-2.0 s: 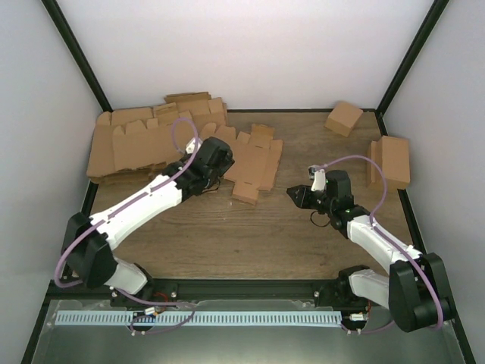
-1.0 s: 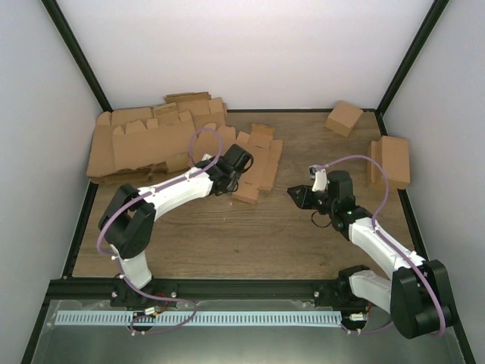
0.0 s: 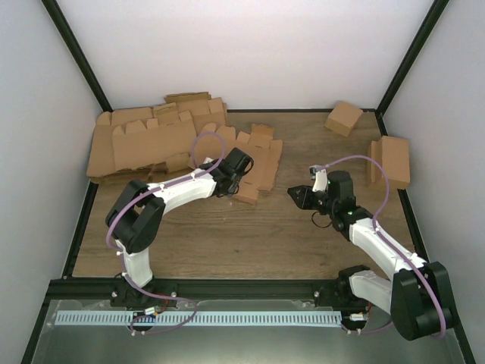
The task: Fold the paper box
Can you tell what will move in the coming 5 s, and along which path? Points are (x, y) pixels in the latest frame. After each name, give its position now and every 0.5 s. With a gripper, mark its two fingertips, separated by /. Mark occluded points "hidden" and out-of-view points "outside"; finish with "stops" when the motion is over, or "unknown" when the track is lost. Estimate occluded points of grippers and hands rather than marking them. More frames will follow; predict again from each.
flat cardboard box blank: (238, 159) (238, 159) (238, 159) (238, 159) (237, 158) (239, 123) (204, 92) (198, 136) (192, 173) (191, 176) (190, 179)
robot's left gripper: (229, 182)/(235, 171) (229, 184)/(234, 174) (213, 181)/(220, 170) (196, 185)/(203, 174) (180, 181)/(188, 170) (145, 158)/(156, 144) (70, 137)/(86, 117) (142, 160)/(160, 151) (186, 183)/(206, 180) (198, 182)/(218, 185) (207, 191)/(226, 198)
robot's right gripper: (289, 190)/(292, 190) (288, 191)/(291, 191) (279, 188)/(286, 191) (272, 182)/(279, 187) (270, 176)/(271, 176) (264, 138)/(264, 138) (221, 97)/(221, 97) (218, 173)/(220, 174) (221, 184)/(227, 185) (227, 185)/(232, 186) (236, 201)/(241, 203)

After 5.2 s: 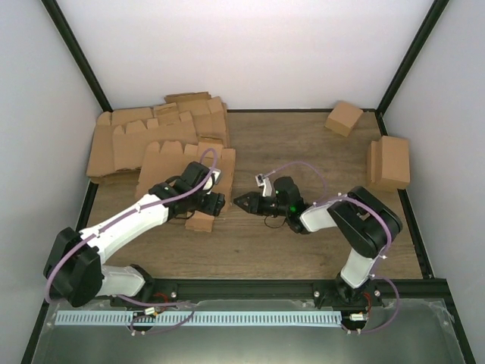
flat cardboard box blank: (189, 180) (189, 180) (189, 180) (189, 180) (189, 180) (189, 180) (189, 180) (189, 181) (190, 185) (185, 189) (184, 192)
robot's left gripper: (206, 197)/(224, 203) (205, 199)/(223, 203) (207, 201)/(221, 204) (199, 200)/(213, 200) (195, 201)/(209, 200) (193, 202)/(206, 200) (193, 203)/(206, 202) (193, 204)/(206, 203) (191, 205)/(205, 204) (205, 195)/(224, 199) (200, 195)/(219, 198)
robot's right gripper: (235, 200)/(240, 202) (235, 199)/(239, 201) (231, 198)/(235, 199) (230, 197)/(232, 199) (230, 196)/(232, 197) (231, 196)/(233, 198) (231, 197)/(233, 198) (230, 196)/(231, 197) (231, 199)/(231, 199) (225, 200)/(225, 200) (224, 201)/(224, 201)

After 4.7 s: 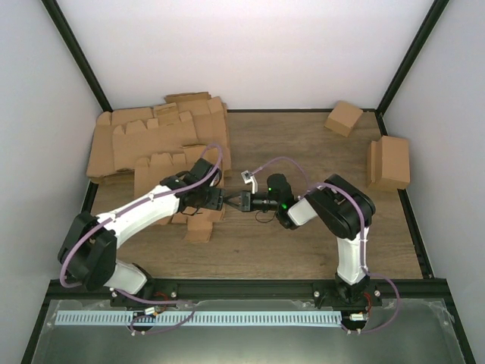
flat cardboard box blank: (183, 191) (184, 192) (184, 193) (185, 194) (185, 195) (185, 195) (183, 197) (182, 197) (177, 191) (185, 159) (233, 179)
robot's left gripper: (203, 196)/(222, 199) (192, 193)/(212, 196) (197, 178)/(221, 179) (197, 169)/(219, 167) (200, 167)/(220, 165) (203, 164)/(222, 163) (204, 164)/(216, 164) (202, 161)/(203, 161) (200, 156)/(201, 156) (186, 109)/(187, 109) (265, 146)/(269, 147)
robot's right gripper: (224, 201)/(224, 201) (225, 200)/(225, 200) (226, 198)/(226, 198) (226, 200)/(226, 200) (227, 200)/(227, 200) (226, 200)/(226, 200) (227, 200)/(227, 200) (232, 199)/(232, 199) (229, 199)/(236, 198) (229, 187)/(239, 186) (279, 171)/(301, 175)

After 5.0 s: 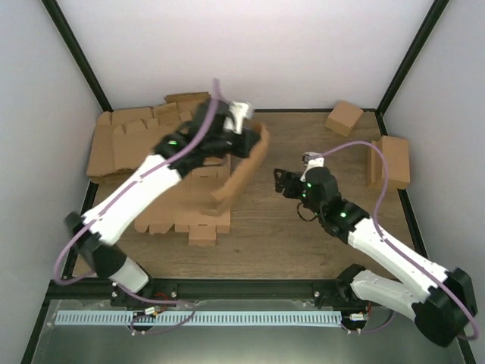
flat cardboard box blank: (230, 176) (276, 221) stops
flat cardboard box blank: (185, 198) (186, 200) (186, 200) (186, 200) (186, 200) (186, 200) (185, 201) (160, 158) (141, 114) (158, 130) (161, 133)
robot's left gripper: (258, 137)/(259, 138) (225, 135)/(254, 137) (126, 198)/(148, 182) (132, 213)/(143, 190) (155, 236)/(158, 211) (168, 247)/(169, 225) (163, 226)/(163, 225) (139, 168)/(139, 168) (123, 104)/(123, 103) (129, 166)/(137, 139) (165, 179)/(187, 166)
robot's right gripper: (275, 171)/(295, 174) (285, 179)/(308, 181) (263, 196)/(282, 194) (261, 199)/(280, 195) (259, 200)/(278, 197) (259, 200)/(277, 197) (259, 198)/(278, 195) (259, 196)/(279, 192) (261, 193)/(281, 189) (265, 198)/(286, 196) (267, 211)/(288, 210)

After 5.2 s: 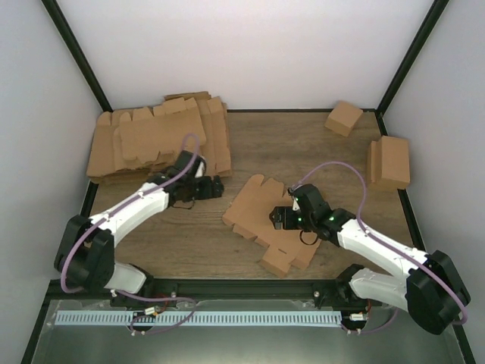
flat cardboard box blank: (277, 223) (277, 223) (277, 223) (274, 222) (263, 217) (246, 208) (229, 199) (223, 202) (228, 223) (219, 234) (216, 237)
robot's left gripper: (199, 191)/(223, 188) (216, 196)/(238, 197) (222, 204)/(242, 204) (225, 205)/(244, 204) (218, 198)/(238, 197) (199, 157)/(223, 159) (139, 121)/(172, 120) (146, 132)/(178, 131) (168, 144)/(198, 143) (166, 164)/(189, 159) (184, 163)/(206, 164)
robot's right gripper: (270, 216)/(292, 216) (289, 208)/(310, 216) (310, 211)/(328, 225) (307, 218)/(324, 232) (300, 223)/(304, 225) (294, 181)/(294, 181) (258, 169)/(258, 169) (257, 190)/(258, 190) (256, 189)/(256, 189) (237, 204)/(245, 195) (251, 200)/(273, 192)

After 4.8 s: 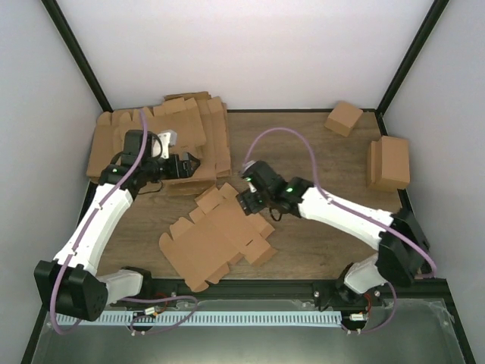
flat cardboard box blank: (216, 237) (216, 237) (216, 237) (215, 239) (214, 232) (215, 226) (216, 224) (220, 227) (232, 234) (236, 235) (237, 238)
robot's left gripper: (178, 164)/(200, 163) (188, 161)/(210, 164) (189, 161)/(210, 164) (192, 162)/(213, 167) (191, 144)/(213, 152) (207, 148)/(224, 160) (214, 172)/(227, 192) (220, 187)/(221, 189) (231, 198)/(231, 199) (234, 197)/(234, 198) (237, 200)/(238, 200)
robot's right gripper: (240, 200)/(261, 187) (263, 222)/(283, 222) (267, 252)/(281, 258) (268, 253)/(269, 254) (269, 225)/(269, 225) (267, 209)/(267, 209) (266, 206)/(266, 206) (266, 206)/(266, 206) (268, 208)/(268, 208) (262, 209)/(264, 208) (257, 215)/(267, 212)

